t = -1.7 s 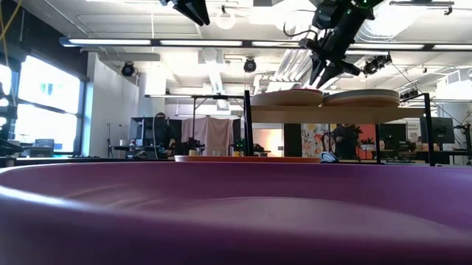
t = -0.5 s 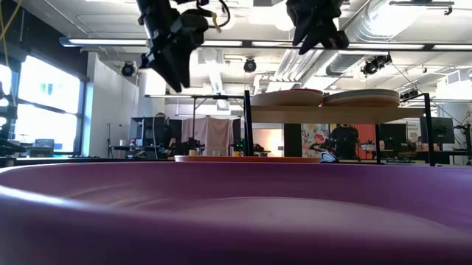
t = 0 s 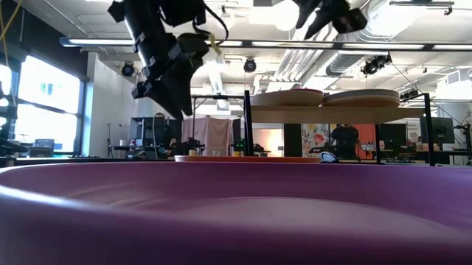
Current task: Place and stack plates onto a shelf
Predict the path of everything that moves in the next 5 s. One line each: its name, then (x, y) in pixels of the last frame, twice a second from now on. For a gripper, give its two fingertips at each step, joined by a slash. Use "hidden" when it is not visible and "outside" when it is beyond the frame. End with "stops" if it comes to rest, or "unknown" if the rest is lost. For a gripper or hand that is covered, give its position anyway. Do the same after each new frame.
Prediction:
orange plate: (249, 165) (249, 165) (244, 159) (245, 154) (256, 132) (266, 82) (267, 53) (265, 52) (263, 50) (273, 72) (281, 82)
robot's left gripper: (182, 118)/(189, 114) (186, 138)/(194, 133) (187, 171)/(196, 167) (196, 170)/(199, 169) (216, 138)/(217, 138) (232, 82)/(232, 82) (232, 57)/(232, 57) (226, 41)/(226, 41) (235, 53)/(235, 53) (245, 76)/(245, 76) (251, 88)/(251, 88)
robot's right gripper: (299, 32)/(305, 39) (299, 23)/(305, 30) (299, 23)/(306, 30) (299, 24)/(305, 31) (294, 26)/(300, 33) (270, 3)/(274, 9) (273, 1)/(277, 5) (273, 4)/(277, 6) (275, 10)/(280, 12) (277, 13)/(281, 15) (279, 16)/(283, 17)

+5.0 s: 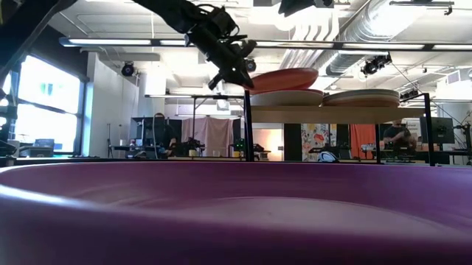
orange plate: (281, 82) (282, 85) (284, 89) (286, 92) stops
purple plate: (254, 219) (254, 219) (254, 219) (254, 219) (254, 219) (254, 219) (254, 219) (254, 219) (254, 219) (254, 219) (275, 216)
robot's left gripper: (251, 88)/(251, 88) (252, 88)/(253, 88) (252, 89)/(254, 87) (253, 89)/(257, 86) (254, 83)/(256, 78) (235, 69)/(237, 65) (216, 2)/outside outside outside outside outside
robot's right gripper: (279, 16)/(283, 17) (280, 17)/(284, 19) (280, 17)/(284, 19) (281, 18)/(285, 20) (293, 26)/(297, 30) (312, 40)/(317, 45) (314, 44)/(322, 57) (314, 54)/(322, 74) (351, 121)/(358, 137) (373, 181)/(380, 191) (377, 190)/(378, 191)

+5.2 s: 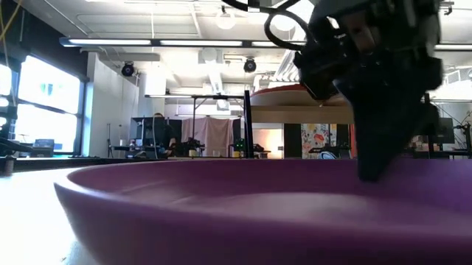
purple plate: (289, 213) (280, 105) (268, 55) (274, 45) (283, 61) (286, 77) (288, 90) stops
robot's left gripper: outside outside outside (175, 13)/(176, 9) (173, 24)/(175, 21) (171, 28)/(174, 26) (170, 28)/(172, 25) (160, 14)/(162, 11) (138, 10)/(139, 6) (125, 34)/(125, 29) (126, 60)/(125, 56)
robot's right gripper: (365, 182)/(365, 182) (323, 115)/(323, 115) (299, 61)/(299, 61) (304, 48)/(304, 48) (314, 75)/(314, 75) (312, 89)/(312, 89) (312, 89)/(315, 91) (312, 79)/(318, 84) (307, 44)/(311, 50) (306, 11)/(309, 20) outside/(308, 7)

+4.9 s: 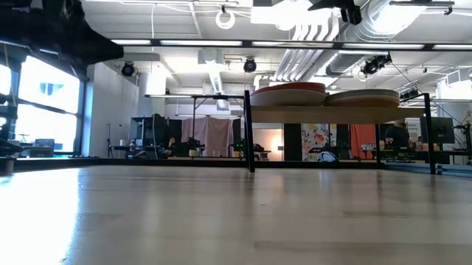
robot's left gripper: (125, 55)/(125, 51) (126, 77)/(125, 73) (130, 77)/(129, 74) stops
robot's right gripper: outside/(307, 9) outside/(309, 1) outside outside (368, 42)/(369, 49) (358, 79)/(359, 85) (363, 92)/(363, 97) (365, 98)/(365, 103) stops

